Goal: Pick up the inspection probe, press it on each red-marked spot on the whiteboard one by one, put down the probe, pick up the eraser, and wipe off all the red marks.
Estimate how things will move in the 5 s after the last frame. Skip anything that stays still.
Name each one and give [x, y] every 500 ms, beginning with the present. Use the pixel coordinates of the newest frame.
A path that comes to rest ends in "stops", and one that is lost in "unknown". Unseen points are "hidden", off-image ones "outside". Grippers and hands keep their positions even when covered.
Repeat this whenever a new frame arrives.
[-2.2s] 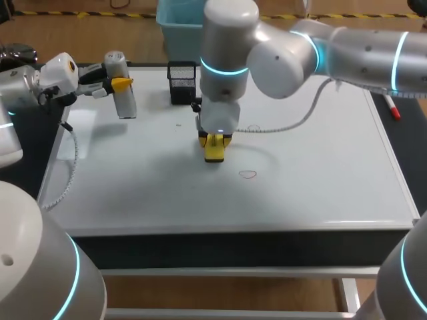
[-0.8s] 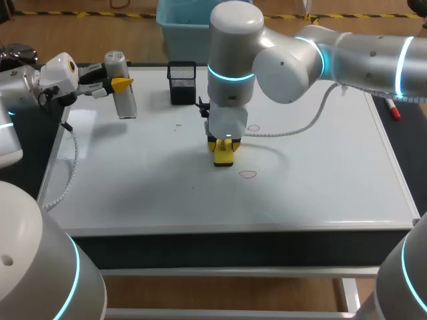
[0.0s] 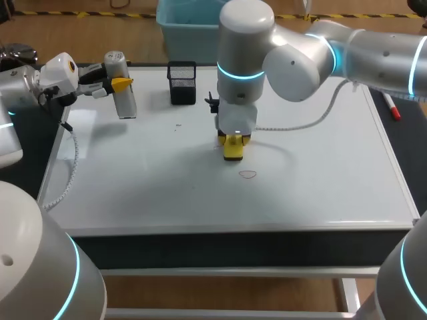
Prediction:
yellow whiteboard eraser: [234, 144] [221, 136] [210, 142] [210, 148] [214, 149] [222, 148] [232, 147] [245, 131] [273, 122] [307, 118] [333, 116]
robot's right gripper: [234, 142] [224, 130] [209, 140] [209, 145] [213, 148] [224, 147] [233, 146] [243, 129] [273, 119] [308, 117] [341, 116]

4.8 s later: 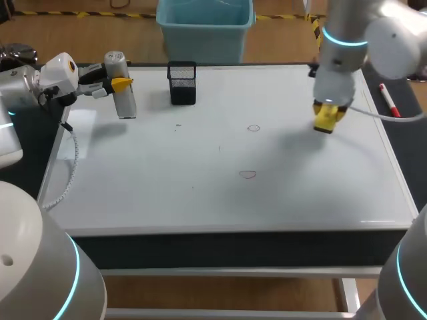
gray cylindrical inspection probe: [121, 86] [121, 86] [121, 86] [148, 93] [175, 100] [216, 100] [245, 97] [254, 99] stops
yellow whiteboard eraser: [328, 116] [340, 116] [352, 117] stops
robot's left gripper: [125, 70] [125, 70] [125, 70] [137, 76] [180, 85] [223, 85] [253, 83] [263, 84] [265, 86] stops
robot's right gripper: [329, 115] [349, 116] stops

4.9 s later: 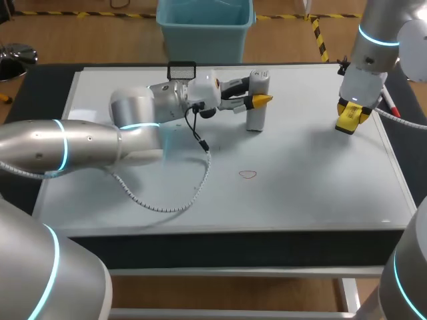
gray cylindrical inspection probe: [258, 101] [250, 96] [243, 90] [216, 91] [184, 92] [163, 93] [155, 94] stops
yellow whiteboard eraser: [352, 117] [352, 117] [352, 117] [352, 117] [352, 117] [352, 117] [352, 117] [346, 117] [317, 120] [282, 120] [263, 122]
robot's left gripper: [265, 87] [265, 87] [254, 76] [222, 77] [189, 77] [166, 80] [156, 77] stops
robot's right gripper: [352, 116] [352, 116] [352, 116] [352, 116] [352, 116] [352, 116] [352, 116] [352, 116] [315, 119] [280, 118] [255, 123]

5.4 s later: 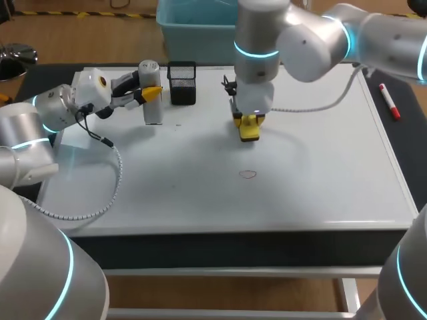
gray cylindrical inspection probe: [151, 93] [151, 93] [151, 93] [151, 93] [151, 93] [151, 93] [151, 93] [151, 93] [157, 96] [178, 108] [218, 128]
yellow whiteboard eraser: [249, 125] [253, 126] [258, 127] [269, 126] [290, 119] [311, 113] [323, 110] [329, 108] stops
robot's left gripper: [155, 78] [155, 78] [155, 78] [155, 78] [155, 78] [155, 78] [155, 78] [155, 78] [155, 78] [179, 92] [226, 114]
robot's right gripper: [249, 124] [247, 127] [252, 129] [269, 127] [283, 122] [310, 110] [327, 109] stops

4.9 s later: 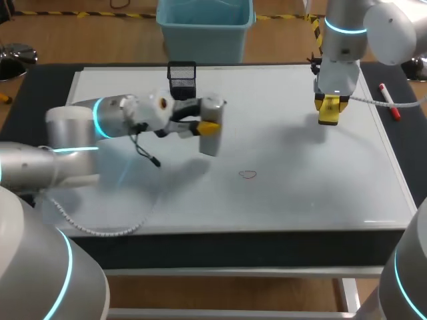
gray cylindrical inspection probe: [211, 125] [247, 137] [251, 144] [254, 148] [254, 148] [254, 148] [254, 147] [246, 139] [227, 127] [202, 115] [179, 111]
robot's left gripper: [217, 112] [255, 124] [261, 133] [264, 137] [264, 139] [264, 139] [264, 139] [260, 128] [237, 114] [210, 100] [181, 95]

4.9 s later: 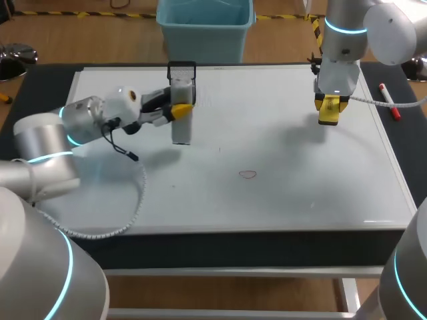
gray cylindrical inspection probe: [181, 111] [170, 110] [159, 109] stops
yellow whiteboard eraser: [330, 108] [330, 108] [330, 108] [308, 114] [266, 144] [250, 160] [240, 170] [240, 173] [245, 176] [256, 177] [264, 177]
robot's left gripper: [187, 95] [168, 95] [163, 93] stops
robot's right gripper: [330, 108] [330, 108] [330, 108] [307, 113] [266, 142] [247, 163] [240, 168] [239, 170] [244, 174] [257, 176] [270, 173]

